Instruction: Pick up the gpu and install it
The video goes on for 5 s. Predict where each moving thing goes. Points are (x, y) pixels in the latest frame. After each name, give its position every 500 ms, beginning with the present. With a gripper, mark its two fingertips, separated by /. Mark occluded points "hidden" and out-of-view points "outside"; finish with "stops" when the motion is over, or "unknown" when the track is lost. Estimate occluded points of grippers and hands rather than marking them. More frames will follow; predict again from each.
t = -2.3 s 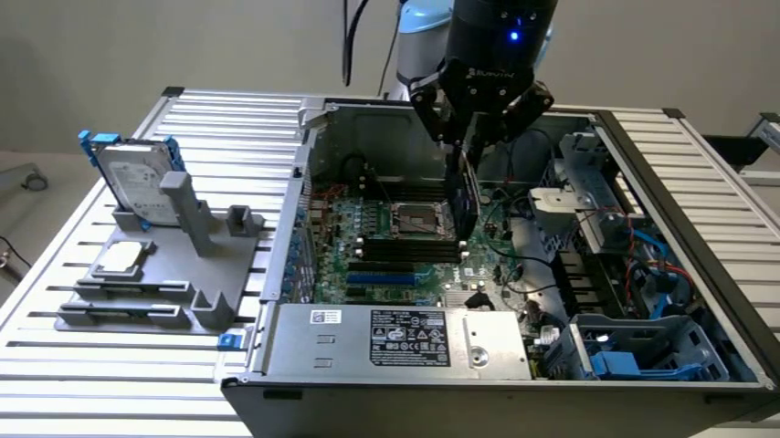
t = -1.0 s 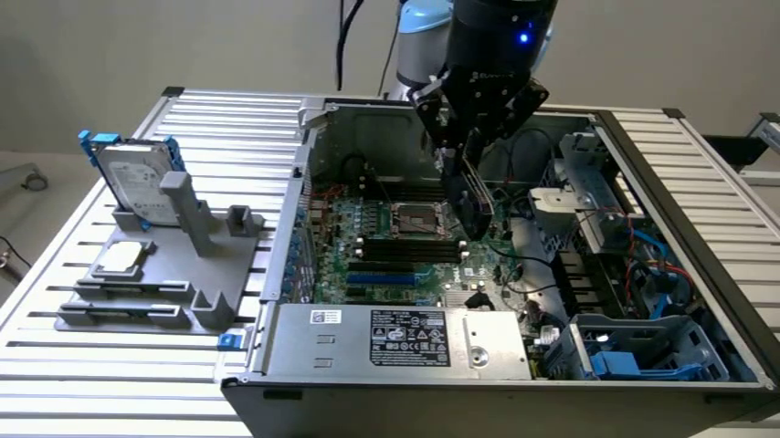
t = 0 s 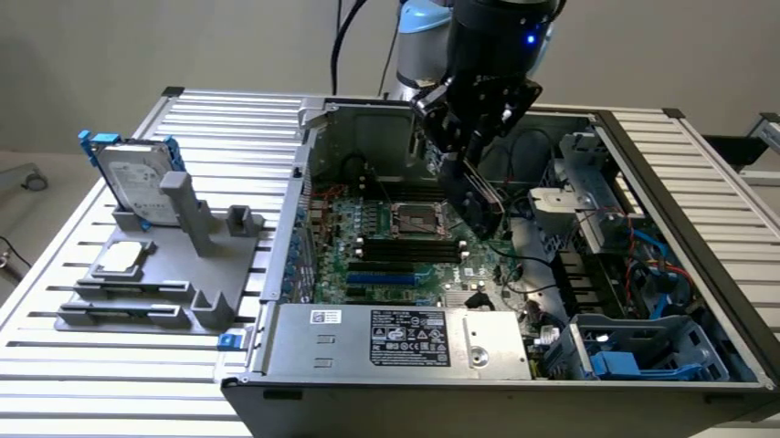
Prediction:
graphics card with black cooler: (462, 183) (461, 183) (459, 183) (458, 183) (456, 183) (454, 183) (453, 184) (451, 185) (450, 187) (448, 189) (443, 191)
gripper: (464, 167)/(452, 171) (463, 167)/(452, 172) (463, 168)/(452, 174) (462, 169)/(453, 175) (461, 169)/(453, 176) (460, 171)/(453, 178) (460, 172)/(454, 180) (459, 173)/(454, 181) (458, 174)/(455, 183) stops

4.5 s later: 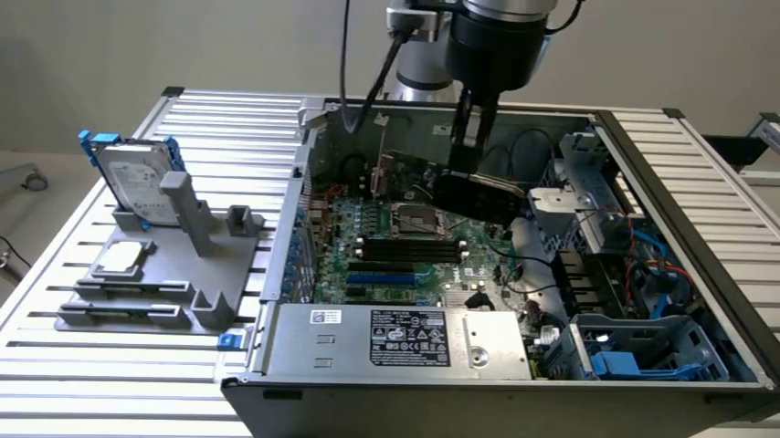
graphics card with black cooler: (448, 189) (443, 191) (438, 193) (434, 196) (430, 200) (431, 202) (428, 205) (420, 210) (412, 215) (405, 221) (399, 226)
gripper: (457, 176)/(456, 185) (457, 178)/(457, 188) (454, 181)/(454, 190) (439, 183)/(439, 193) (438, 186)/(438, 196) (437, 190)/(438, 200) (436, 193)/(437, 203) (431, 198)/(432, 208) (417, 202)/(418, 212) (413, 208)/(414, 219) (411, 214)/(412, 225)

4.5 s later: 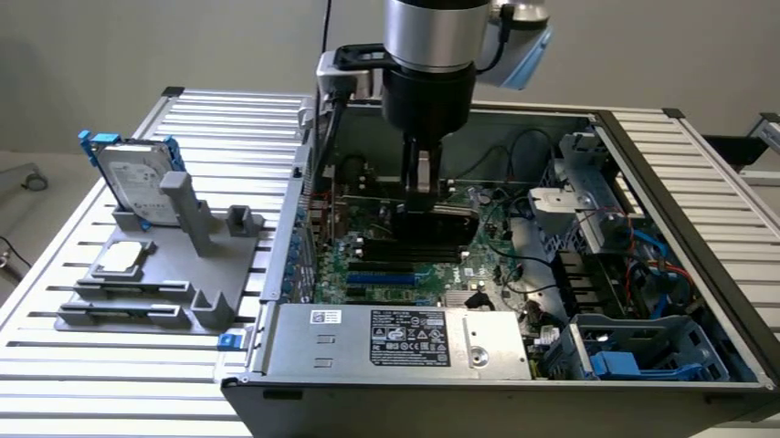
graphics card with black cooler: (405, 221) (399, 226) (393, 231) (387, 236) (385, 239) (385, 240) (384, 240) stops
gripper: (413, 208)/(414, 219) (411, 214)/(412, 225) (403, 220)/(404, 230) (394, 225)/(395, 235) (391, 227)/(392, 238) stops

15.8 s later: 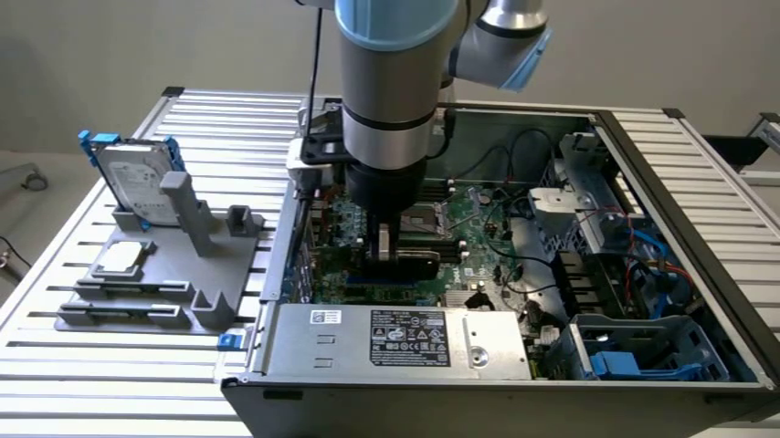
gripper: (381, 254)/(381, 265) (382, 254)/(382, 265) (383, 255)/(383, 266) (382, 256)/(383, 267) (382, 256)/(383, 267) (382, 257)/(383, 268) (382, 252)/(382, 269) (381, 240)/(382, 269) (381, 229)/(382, 258) (381, 219)/(382, 247) (381, 226)/(382, 240)

